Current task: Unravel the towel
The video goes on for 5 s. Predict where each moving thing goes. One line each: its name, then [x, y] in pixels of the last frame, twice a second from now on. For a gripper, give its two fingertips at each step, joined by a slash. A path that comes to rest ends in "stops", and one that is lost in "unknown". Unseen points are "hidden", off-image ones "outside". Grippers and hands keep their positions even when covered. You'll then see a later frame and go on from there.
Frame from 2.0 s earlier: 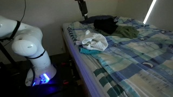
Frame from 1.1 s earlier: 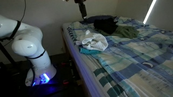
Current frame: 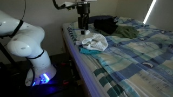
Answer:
gripper: [84, 34]/[87, 30] [83, 38]/[84, 33] [82, 38]/[82, 33] [83, 39]/[82, 34] [82, 38]/[82, 32] [83, 36]/[83, 31] [85, 40]/[84, 34] [89, 42]/[87, 35] [90, 38]/[89, 35] [91, 34]/[91, 34] [94, 30]/[94, 30]

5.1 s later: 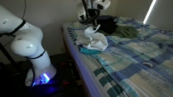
white towel: [94, 39] [95, 37] [97, 35] [98, 34] [100, 33] [106, 30] [112, 31] [119, 31] [125, 33] [128, 35] [123, 42]
gripper: [95, 30]/[95, 30] [100, 23]/[100, 22] [107, 16]/[106, 16] [108, 14]/[108, 13] [109, 10]/[109, 10] [118, 6]/[118, 6] [130, 7]/[130, 6] [146, 7]/[146, 6] [158, 10]/[158, 9] [161, 14]/[161, 13] [153, 16]/[154, 12]

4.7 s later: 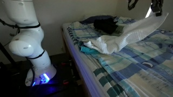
white towel: [128, 36] [120, 47] [120, 47] [120, 47] [120, 47] [120, 47] [120, 47] [119, 46] [120, 44] [124, 43] [129, 47]
gripper: [159, 15]/[160, 13] [142, 16]/[144, 11] [121, 21]/[122, 16] [111, 29]/[112, 26] [107, 36]/[106, 33] [105, 41]/[103, 38] [107, 41]/[105, 39] [111, 38]/[110, 38] [127, 30]/[127, 30] [141, 27]/[141, 27] [151, 36]/[152, 36]

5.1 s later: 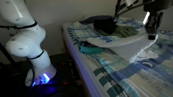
white towel: [129, 47] [132, 52] [134, 58] [136, 64] [136, 67] stops
gripper: [152, 39]/[153, 39] [159, 61]/[160, 61] [172, 75]/[172, 74] outside [167, 71]/[170, 62] [147, 48]/[148, 38] [127, 43]/[129, 37] [121, 46]/[124, 42] [116, 50]/[119, 45] [116, 52]/[118, 47] [119, 52]/[121, 46]

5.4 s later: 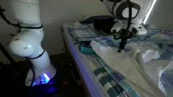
gripper: [119, 52]/[121, 46] [119, 52]/[120, 48] [121, 52]/[121, 51] [124, 49]/[124, 49] [132, 43]/[132, 42] [136, 42]/[136, 41] [133, 42]/[133, 42] [125, 42]/[125, 41] [124, 42]/[124, 41] [125, 43]/[125, 42] [120, 43]/[121, 43]

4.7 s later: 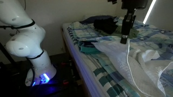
white towel: [136, 65] [135, 66] [135, 67] [135, 67] [135, 67] [135, 68] [134, 68] [131, 70] [129, 70] [126, 72] [126, 72]
gripper: [124, 43]/[124, 43] [118, 44]/[118, 44] [115, 46]/[115, 45] [115, 46]/[115, 46] [115, 46]/[115, 46] [115, 46]/[115, 46] [109, 55]/[110, 54] [97, 67]/[98, 66] [90, 68]/[92, 67] [91, 63]/[96, 60] [96, 45]/[102, 42]

